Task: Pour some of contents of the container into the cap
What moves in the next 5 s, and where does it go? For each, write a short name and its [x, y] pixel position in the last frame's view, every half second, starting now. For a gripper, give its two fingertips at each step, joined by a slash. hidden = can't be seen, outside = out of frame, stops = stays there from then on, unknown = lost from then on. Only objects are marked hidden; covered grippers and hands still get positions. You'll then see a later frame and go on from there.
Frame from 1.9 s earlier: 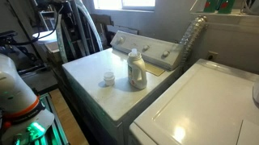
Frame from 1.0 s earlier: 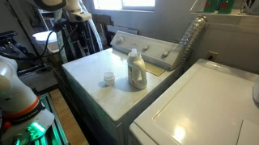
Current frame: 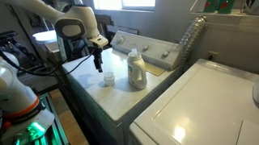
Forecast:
white plastic cap: [109, 79] [109, 79] [109, 79] [109, 79] [110, 78] [112, 73] [114, 66] [113, 67] stops
gripper: [101, 72]/[101, 64] [105, 71]/[105, 63] [108, 73]/[107, 66] [109, 75]/[109, 70] [110, 73]/[110, 72] [112, 70]/[112, 70] [114, 62]/[114, 61] [113, 62]/[113, 62] [113, 65]/[113, 62] [114, 61]/[115, 54] [109, 56]/[114, 49]

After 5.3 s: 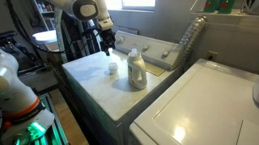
gripper: [109, 56]/[114, 49] [118, 55]/[127, 48] [126, 51]/[137, 43] [128, 49]/[138, 41] [129, 54]/[141, 46] [133, 64]/[145, 57] [133, 73]/[146, 66] [135, 74]/[145, 69] [138, 74]/[142, 72] [138, 72]/[138, 72] [138, 72]/[138, 72]

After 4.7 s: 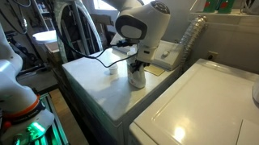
white detergent bottle: [136, 70] [136, 69] [136, 68] [136, 67] [136, 66] [137, 65] [140, 65] [140, 64] [138, 61] [137, 62] [135, 62]
gripper: [138, 72]/[138, 72] [138, 72]/[138, 72] [139, 69]/[139, 69] [139, 67]/[139, 67] [139, 65]/[139, 65] [140, 63]/[140, 63] [141, 61]/[141, 61] [140, 60]/[140, 60] [138, 56]/[138, 56] [136, 57]/[136, 57] [134, 58]/[134, 58]

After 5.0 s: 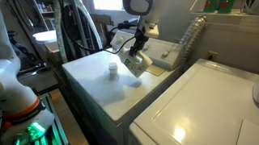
white detergent bottle: [135, 62] [133, 63] [133, 64] [132, 66] stops
gripper: [134, 58]/[134, 58] [132, 60]/[132, 60] [132, 61]/[132, 61] [131, 62]/[131, 62] [130, 62]/[130, 62] stops

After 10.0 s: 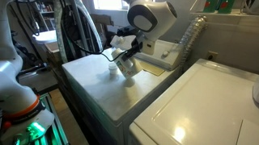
white detergent bottle: [127, 62] [128, 61] [130, 60] [132, 59] [132, 58] [132, 57] [132, 56] [132, 55] [132, 55] [132, 56] [133, 58]
gripper: [125, 60]/[125, 60] [127, 60]/[127, 60] [130, 58]/[130, 58] [131, 57]/[131, 57] [131, 57]/[131, 57] [131, 56]/[131, 56] [131, 54]/[131, 54] [131, 52]/[131, 52] [131, 52]/[131, 52] [132, 54]/[132, 54] [132, 57]/[132, 57]

